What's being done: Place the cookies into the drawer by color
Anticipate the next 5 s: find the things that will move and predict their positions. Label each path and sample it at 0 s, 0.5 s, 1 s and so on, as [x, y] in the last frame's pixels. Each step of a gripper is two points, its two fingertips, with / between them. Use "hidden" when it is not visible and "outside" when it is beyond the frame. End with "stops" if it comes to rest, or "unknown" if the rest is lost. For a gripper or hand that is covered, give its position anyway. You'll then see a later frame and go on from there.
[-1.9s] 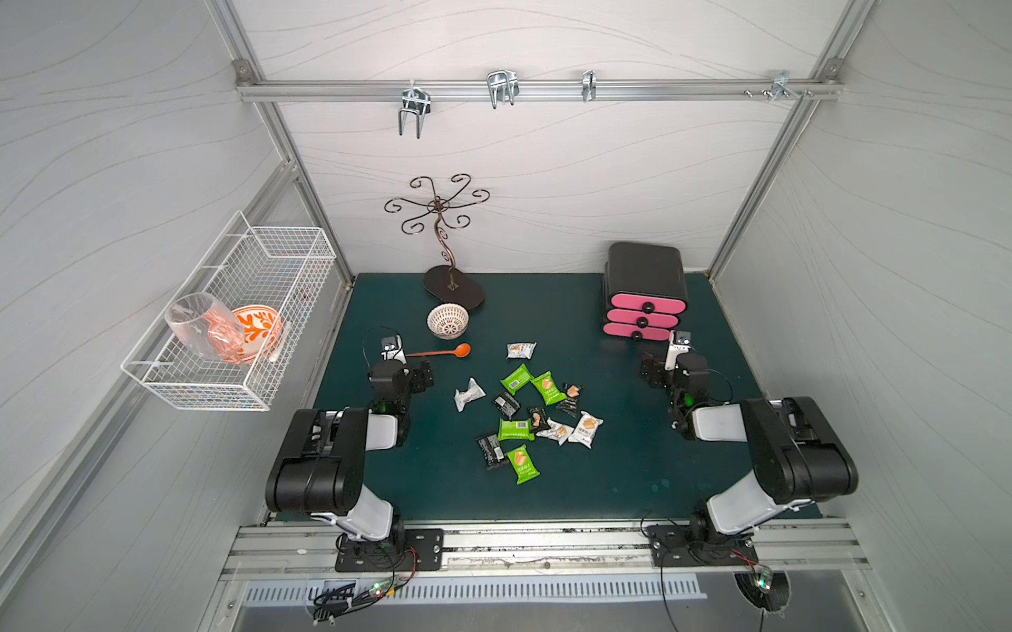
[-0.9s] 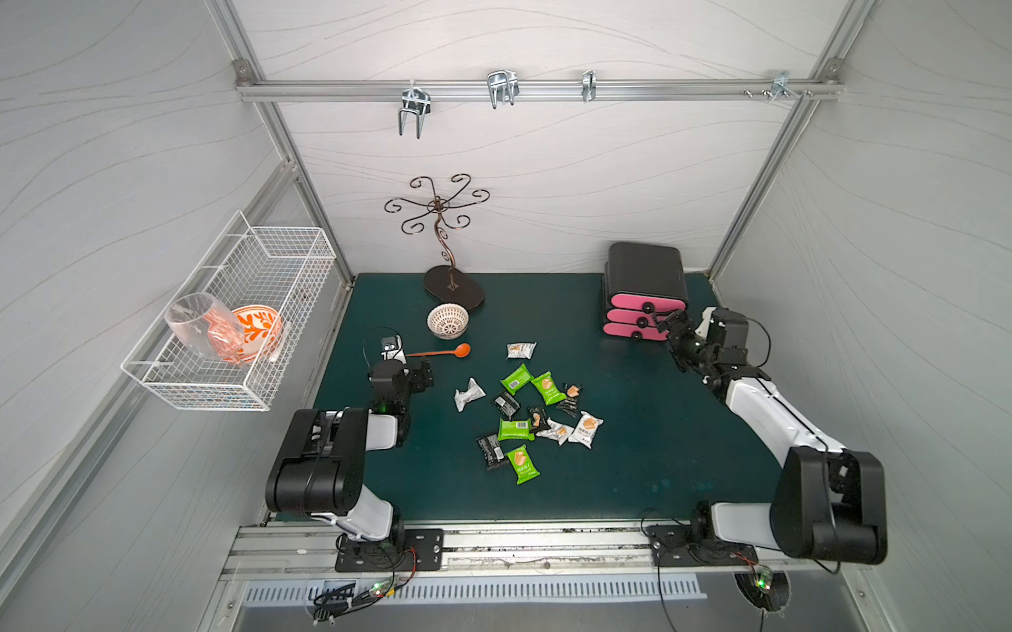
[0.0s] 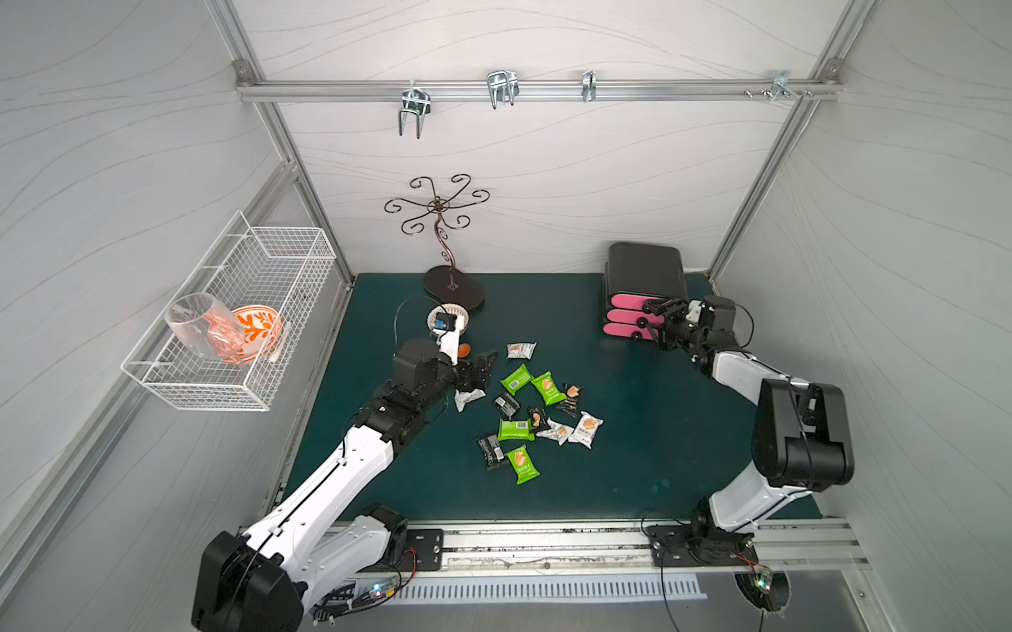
pink top drawer: [648, 303] [648, 303] [648, 307] [647, 315] [647, 318] stops
black cookie packet: [571, 400] [571, 400] [571, 400] [571, 400] [571, 400] [571, 400] [571, 400] [571, 400] [571, 400] [572, 398] [577, 374]
left gripper: [490, 363]/[487, 384] [508, 368]/[503, 389] [513, 369]/[509, 390] [516, 373]/[511, 394] [516, 374]/[511, 395] [516, 374]/[511, 395] [519, 377]/[514, 398] [519, 381]/[514, 403] stops
right gripper: [647, 303]/[648, 319] [645, 305]/[646, 315] [644, 312]/[644, 320] [644, 333]/[644, 341] [644, 340]/[645, 351] [619, 347]/[623, 363] [580, 371]/[585, 388] [569, 383]/[581, 397] [565, 387]/[581, 396] [567, 390]/[579, 395] [571, 368]/[583, 372]

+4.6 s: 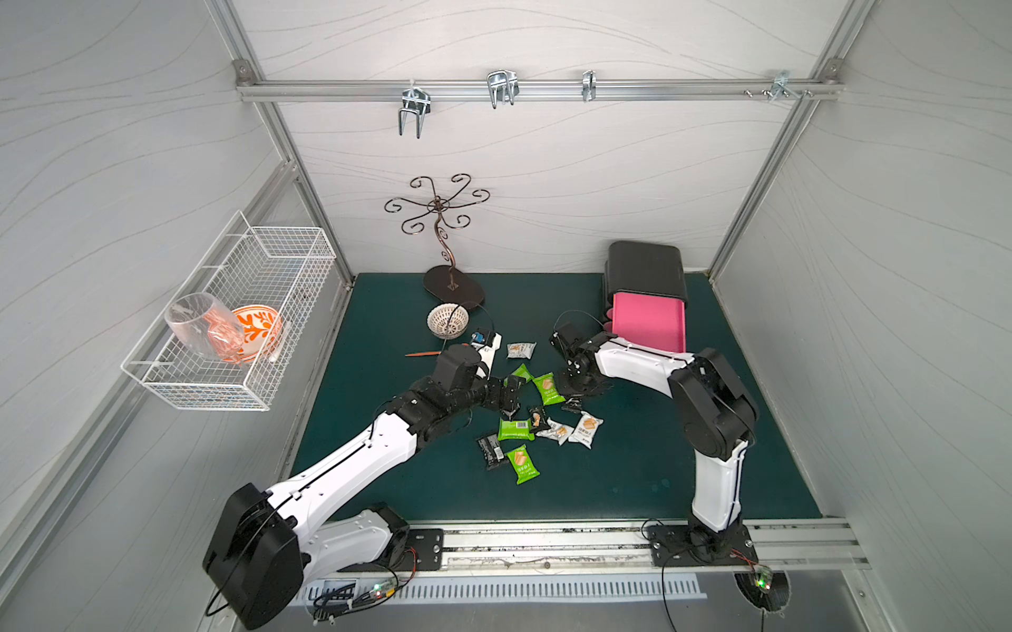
black cookie packet: [572, 398] [579, 368] [620, 324] [630, 332] stops
left gripper: [520, 387]/[516, 409] [520, 387]/[516, 409] [517, 384]/[513, 406] [510, 384]/[505, 406] [506, 388]/[501, 409] [510, 393]/[506, 411] [515, 399]/[510, 413] [519, 390]/[514, 404] [523, 378]/[519, 392] [527, 367]/[523, 379] [592, 333]/[589, 346]
right gripper: [568, 390]/[579, 395] [572, 362]/[584, 367] [615, 318]/[626, 323] [628, 314]/[640, 321] [622, 307]/[636, 319] [605, 313]/[616, 328] [587, 320]/[597, 336] [590, 319]/[599, 337] [598, 318]/[607, 335] [606, 316]/[615, 333] [651, 309]/[658, 327]

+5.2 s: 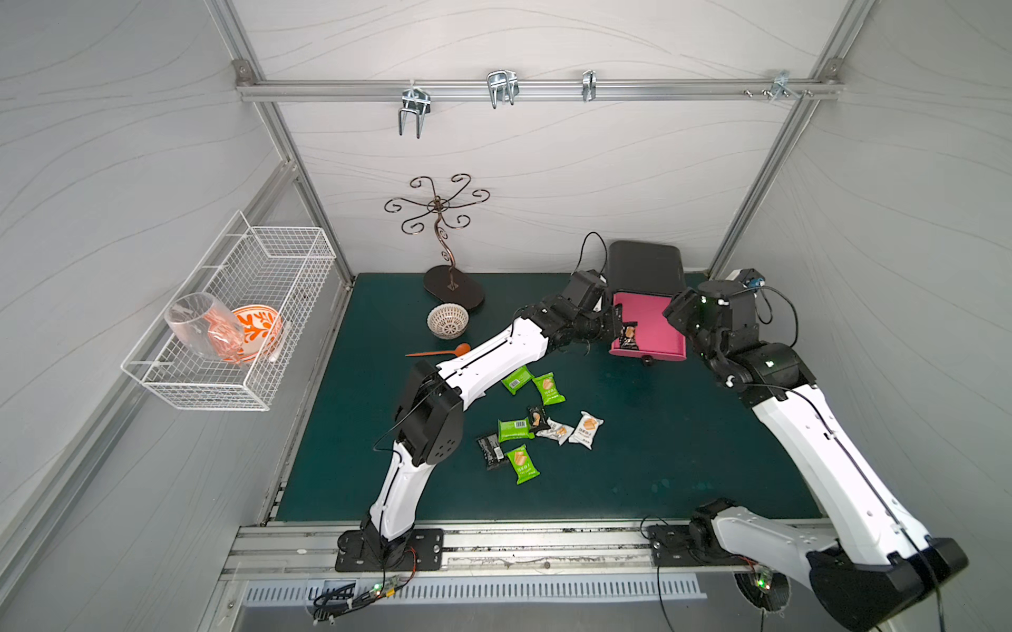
black cookie packet: [538, 419] [538, 419] [538, 419] [538, 419] [538, 419] [538, 419] [538, 418] [552, 392] [588, 330] [656, 314] [657, 318]
left gripper: [618, 319]/[615, 333] [645, 324]/[641, 339] [611, 336]/[606, 353] [548, 351]/[544, 370] [493, 369]/[489, 389] [480, 386]/[475, 407] [483, 386]/[478, 407] [489, 380]/[484, 401] [498, 367]/[493, 387] [504, 367]/[500, 387] [499, 380]/[495, 400]
right gripper: [669, 307]/[675, 324] [670, 293]/[678, 312] [643, 303]/[652, 321] [604, 328]/[613, 346] [566, 356]/[576, 372] [539, 393]/[553, 404] [531, 412]/[545, 419] [548, 388]/[558, 394] [587, 327]/[595, 337] [653, 311]/[661, 321] [652, 313]/[660, 325]

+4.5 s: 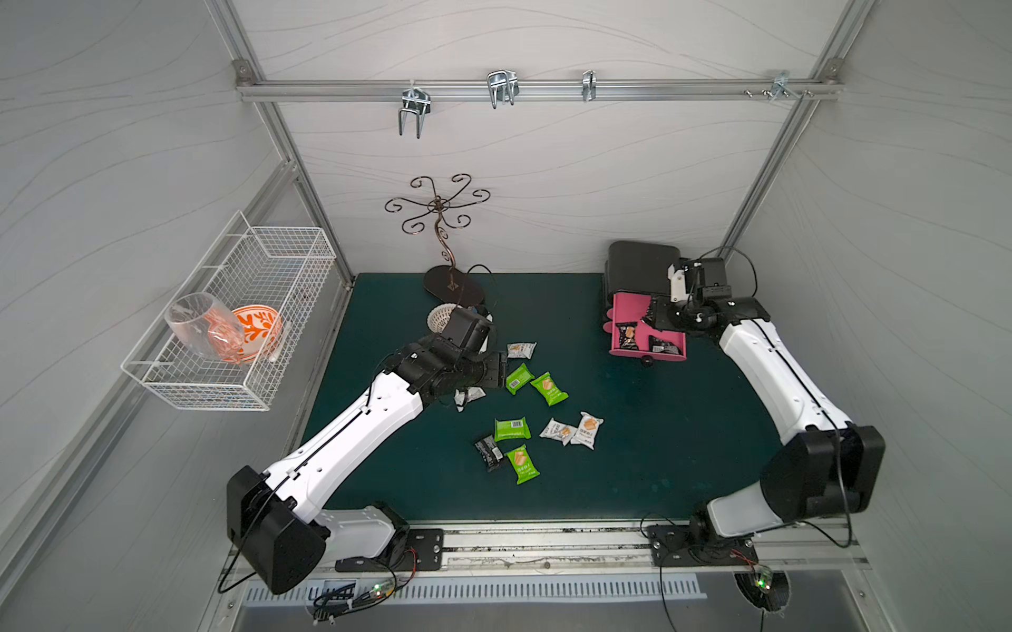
black cookie packet: [489, 452] [489, 452] [489, 452] [489, 452] [489, 452] [487, 450] [485, 449] hidden hidden hidden [634, 316]
left gripper: [504, 367]/[500, 387] [499, 380]/[495, 400] [494, 393]/[489, 414] [499, 433]/[485, 451] [498, 448]/[482, 460] [495, 448]/[482, 458] [492, 447]/[481, 455] [536, 382]/[530, 395] [600, 320]/[595, 333] [635, 298]/[631, 311] [644, 305]/[638, 317]
right gripper: [653, 311]/[661, 321] [652, 313]/[660, 325] [650, 314]/[660, 330] [602, 333]/[610, 351] [599, 337]/[607, 354] [596, 337]/[604, 355] [593, 338]/[601, 355] [620, 324]/[628, 343] [645, 325]/[653, 344] [666, 314]/[672, 334] [669, 300]/[673, 322]

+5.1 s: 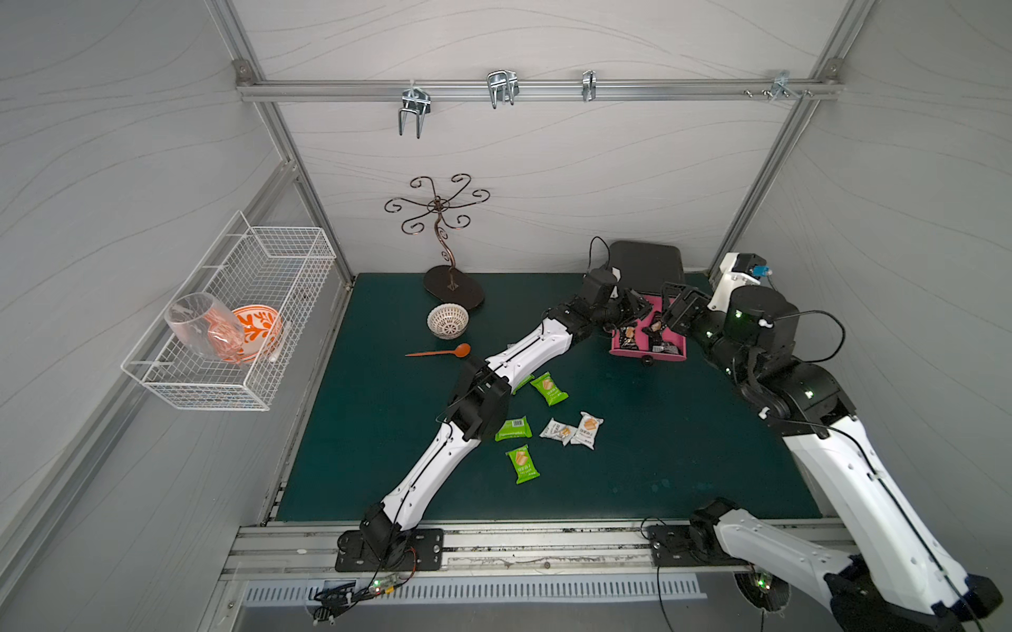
left gripper: [645, 307]/[639, 319] [645, 302]/[636, 322] [636, 288]/[628, 310] [573, 302]/[568, 324] [537, 348]/[530, 369] [537, 364]/[529, 385] [544, 360]/[536, 381] [546, 370]/[536, 391] [549, 380]/[536, 402] [549, 388]/[535, 410] [547, 390]/[533, 412]
right gripper: [666, 299]/[670, 321] [663, 296]/[668, 318] [660, 297]/[665, 319] [662, 300]/[667, 318] [644, 301]/[651, 315] [632, 303]/[640, 316] [629, 308]/[637, 319] [637, 330]/[643, 341] [644, 352]/[650, 363] stops

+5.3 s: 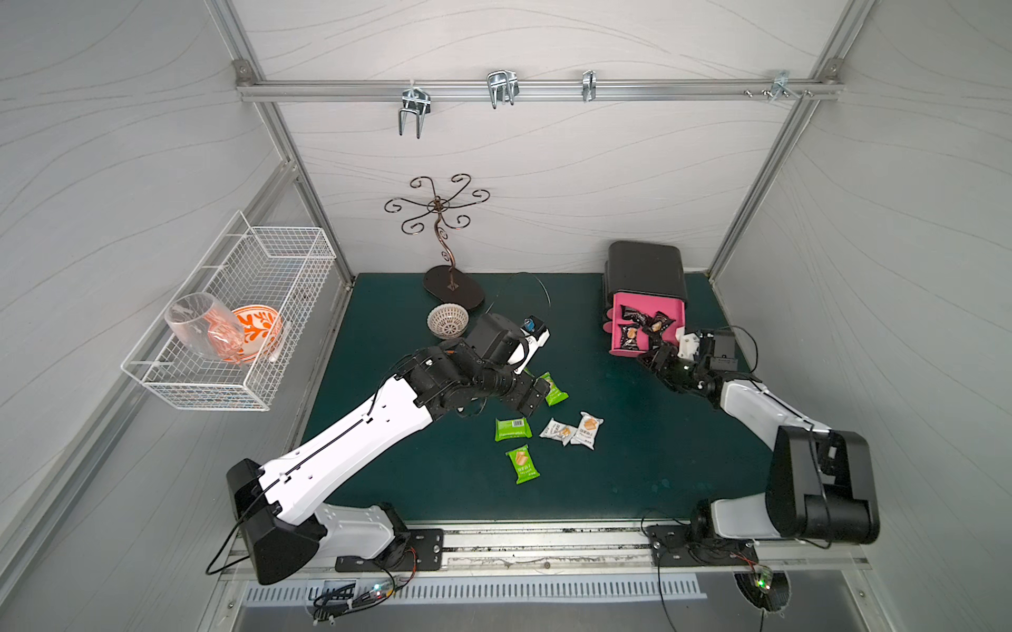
pink top drawer: [648, 325] [648, 324] [648, 319] [647, 310] [647, 308] stops
black cookie packet: [629, 337] [630, 334] [631, 324] [631, 305] [631, 300] [631, 299] hidden hidden hidden hidden hidden
black cookie packet: [664, 344] [664, 342] hidden hidden hidden [664, 303] hidden hidden hidden hidden hidden
left gripper: [547, 390]/[533, 412] [546, 390]/[532, 412] [546, 391]/[531, 413] [546, 392]/[531, 414] [546, 394]/[531, 416] [546, 396]/[530, 419] [546, 397]/[530, 419] [546, 397]/[530, 419] [549, 406]/[532, 427] [553, 416]/[534, 435] [550, 417]/[532, 436]
right gripper: [644, 355]/[648, 365] [645, 353]/[649, 363] [644, 342]/[649, 352] [642, 323]/[647, 332] [654, 325]/[658, 334] [669, 334]/[674, 344] [656, 311]/[659, 321] [655, 314]/[658, 325] [651, 323]/[656, 337] stops

